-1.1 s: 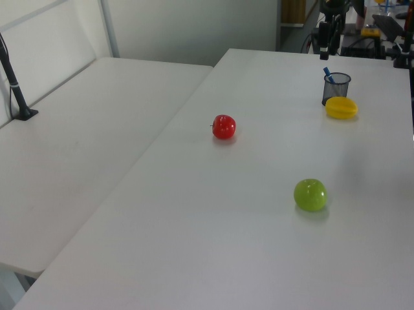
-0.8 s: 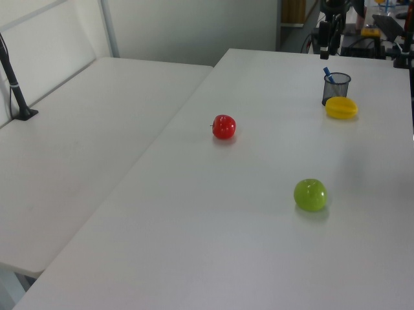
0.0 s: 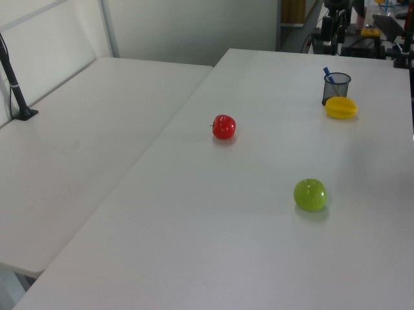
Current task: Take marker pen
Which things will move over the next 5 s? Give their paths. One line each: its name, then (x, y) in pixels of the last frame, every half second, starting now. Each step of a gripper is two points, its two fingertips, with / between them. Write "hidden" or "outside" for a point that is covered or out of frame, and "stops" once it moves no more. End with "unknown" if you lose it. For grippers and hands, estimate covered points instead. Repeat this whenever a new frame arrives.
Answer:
blue and white marker pen: (334, 85) (334, 85) (334, 85) (334, 85) (334, 85) (335, 85) (335, 85) (333, 81) (329, 70) (322, 56) (319, 66)
gripper: (339, 43)/(327, 52) (343, 30)/(330, 38) (347, 28)/(335, 37) (337, 45)/(327, 55) (330, 61)/(322, 68) (330, 65)/(325, 71) (330, 69)/(326, 73) (325, 63)/(323, 65) (323, 55)/(321, 56) (318, 32)/(316, 34) (310, 45)/(308, 46)

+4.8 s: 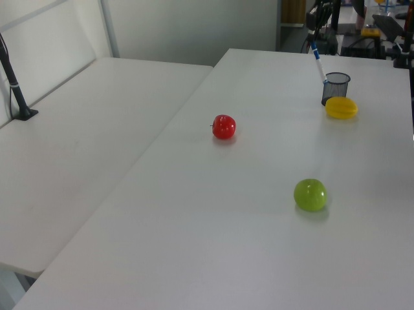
blue and white marker pen: (319, 62) (320, 75) (317, 91) (313, 117) (318, 137) (323, 152) (318, 155) (314, 156) stops
gripper: (312, 40)/(310, 41) (310, 54)/(308, 55) (304, 71)/(303, 72) (298, 97)/(296, 99) (300, 120)/(299, 122) (300, 141)/(299, 144) (292, 146)/(291, 149) (288, 127)/(281, 140) (294, 86)/(283, 99) (307, 70)/(296, 82) (321, 57)/(310, 69)

